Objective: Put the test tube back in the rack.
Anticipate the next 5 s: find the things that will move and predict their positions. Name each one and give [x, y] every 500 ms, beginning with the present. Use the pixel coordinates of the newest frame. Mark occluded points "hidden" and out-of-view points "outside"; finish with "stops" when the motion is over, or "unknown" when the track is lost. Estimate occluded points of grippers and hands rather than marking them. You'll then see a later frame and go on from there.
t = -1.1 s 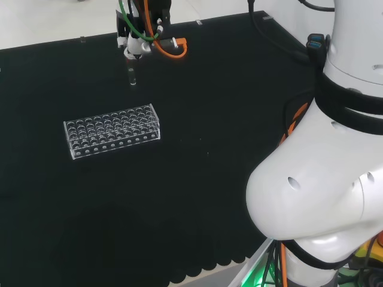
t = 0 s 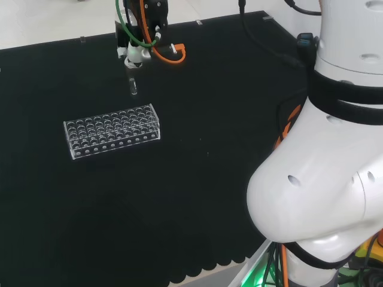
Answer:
clear test tube: [131, 77] [133, 84] [134, 90] [133, 93] [134, 94] [134, 95] [135, 93] [137, 90] [136, 93] stops
robot's hand: [131, 56] [134, 63] [134, 68] [133, 72] [133, 73] [135, 75] [136, 72] [138, 70] [137, 72] stops

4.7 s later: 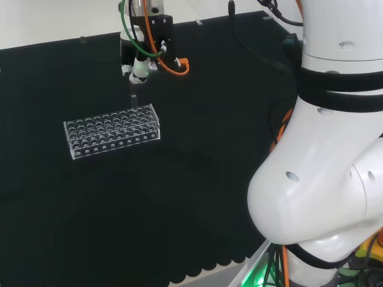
clear test tube: [133, 94] [137, 94] [138, 94] [137, 94] [136, 95] [136, 98] [136, 102] [137, 104] [137, 107] [136, 111] [135, 113]
robot's hand: [135, 73] [138, 73] [139, 73] [138, 73] [137, 74] [137, 77] [136, 81] [136, 84] [137, 87] [137, 92] [135, 95]

